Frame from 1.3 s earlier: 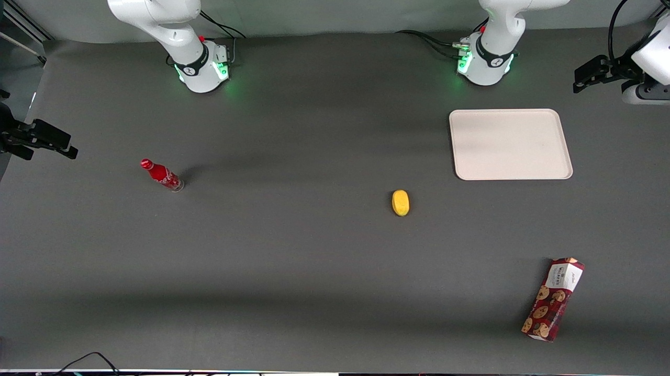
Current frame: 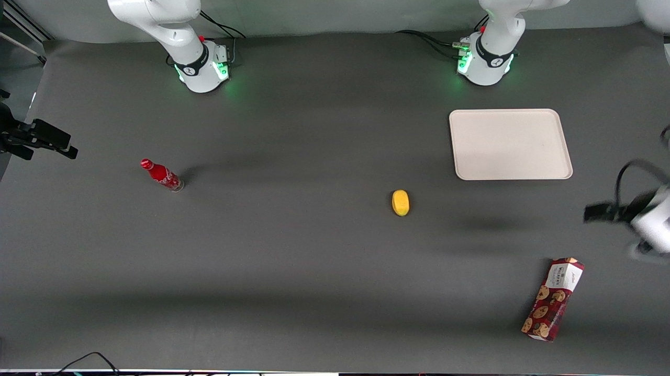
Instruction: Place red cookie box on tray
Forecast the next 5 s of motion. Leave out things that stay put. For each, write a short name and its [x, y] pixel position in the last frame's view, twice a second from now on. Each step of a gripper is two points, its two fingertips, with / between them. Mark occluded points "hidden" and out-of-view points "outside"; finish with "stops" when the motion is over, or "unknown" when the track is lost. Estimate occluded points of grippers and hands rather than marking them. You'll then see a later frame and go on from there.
red cookie box: [553, 299] [553, 299] [551, 298] [561, 291] [608, 273] [656, 218] [648, 166] [609, 150] [589, 145] [571, 142] [562, 141]
right gripper: [584, 219]/[586, 209] [555, 265]/[557, 253] [546, 276]/[548, 265] [558, 268]/[561, 260] [599, 248]/[601, 241] [629, 233]/[630, 228] outside [594, 129]/[595, 123] [580, 126]/[581, 120] [564, 123]/[565, 117] [571, 122]/[572, 114]

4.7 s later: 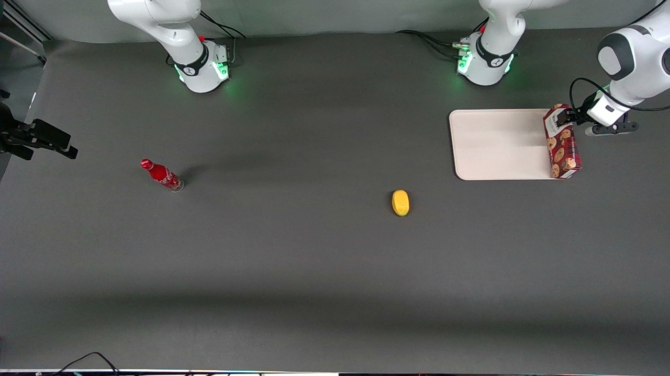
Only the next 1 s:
right gripper: [557, 121]/[557, 115] [583, 123]/[585, 114] [609, 126]/[613, 112]

